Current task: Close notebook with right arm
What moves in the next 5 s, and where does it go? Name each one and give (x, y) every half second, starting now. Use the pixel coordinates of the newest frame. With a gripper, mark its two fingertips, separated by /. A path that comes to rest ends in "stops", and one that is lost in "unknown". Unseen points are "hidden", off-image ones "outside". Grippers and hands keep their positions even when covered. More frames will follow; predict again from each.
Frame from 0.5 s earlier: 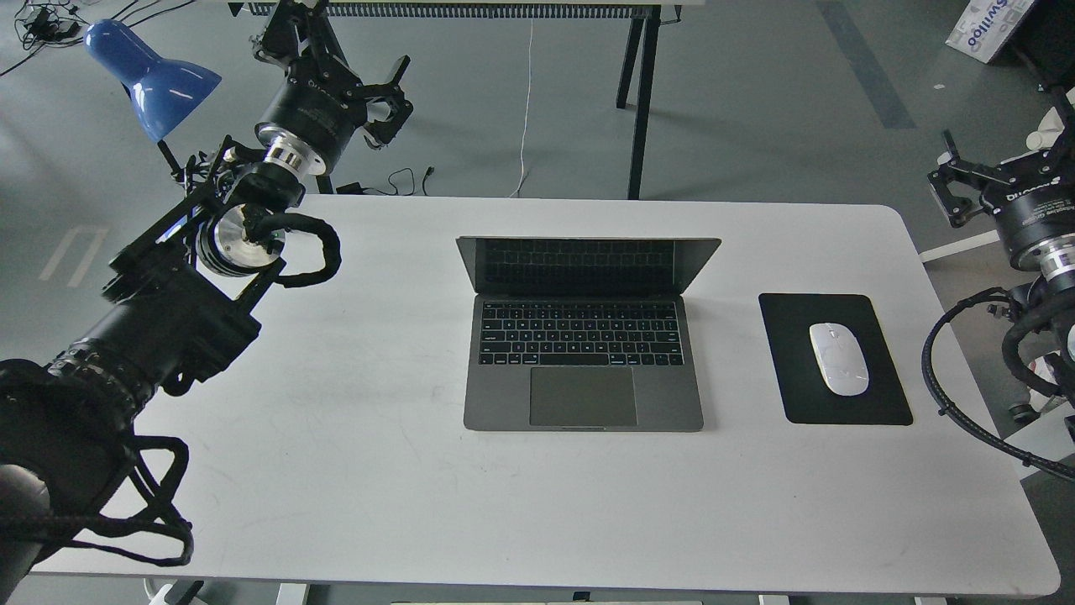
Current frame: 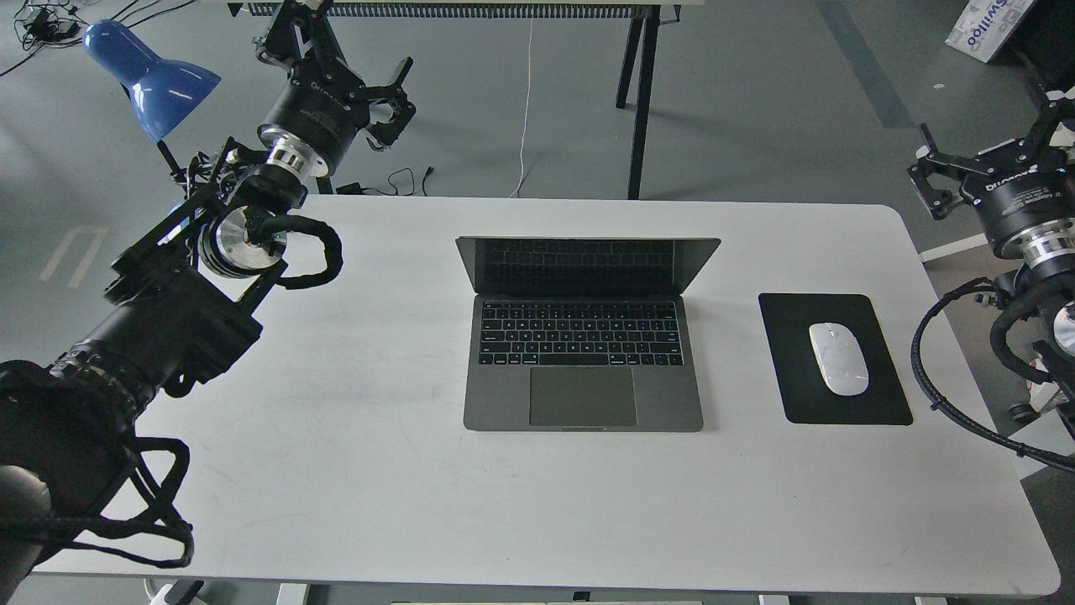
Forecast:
gray laptop: (584, 333) (584, 333) (584, 333) (584, 333) (584, 336) (584, 349) (584, 358) stops
robot's right gripper: (1038, 89)/(937, 132) outside/(863, 63) outside/(745, 73) (591, 132)/(623, 187) (585, 168)/(621, 218) (591, 196)/(624, 246) (607, 236)/(638, 286) (597, 303)/(628, 351) (583, 352)/(616, 398) (587, 367)/(620, 413) (591, 361)/(624, 408)

